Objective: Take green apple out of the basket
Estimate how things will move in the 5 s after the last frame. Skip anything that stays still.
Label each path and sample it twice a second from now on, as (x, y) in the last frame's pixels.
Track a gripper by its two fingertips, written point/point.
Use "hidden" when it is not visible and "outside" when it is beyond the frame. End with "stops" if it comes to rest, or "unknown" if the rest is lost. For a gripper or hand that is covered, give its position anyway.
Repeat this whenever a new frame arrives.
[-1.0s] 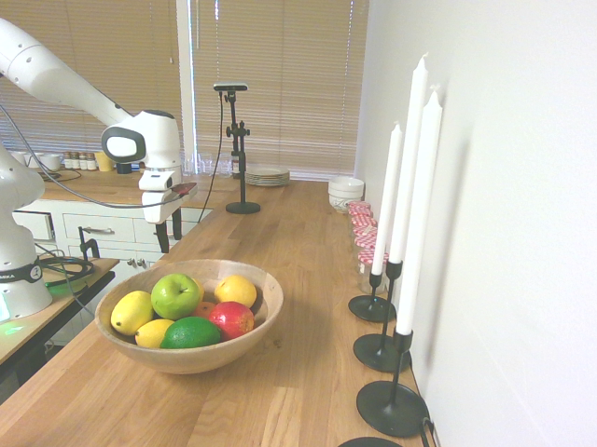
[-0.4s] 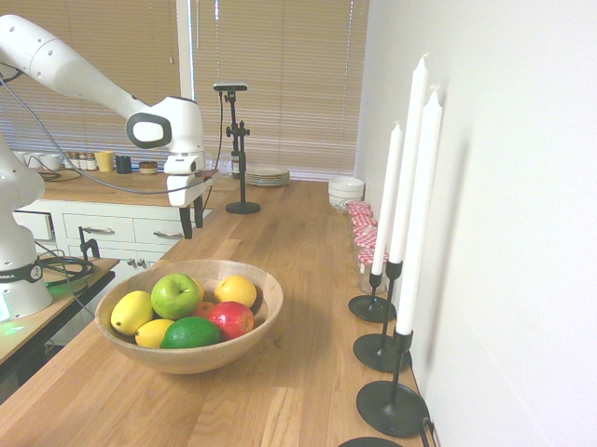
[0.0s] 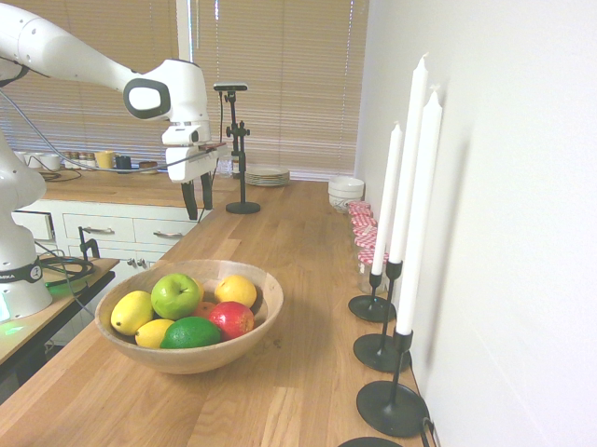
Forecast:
green apple: (174, 296) (174, 296) (174, 296) (174, 296) (174, 296) (181, 290) (203, 265) (234, 231) (265, 197) (251, 234) (249, 254)
robot gripper: (194, 220)/(209, 209) (181, 237)/(204, 223) (164, 273)/(194, 254) (157, 302)/(190, 279) (165, 313)/(195, 289) (177, 309)/(203, 287) (203, 281)/(222, 262) (237, 242)/(248, 228) (271, 204)/(273, 195) (255, 243)/(261, 231) (252, 266)/(259, 251)

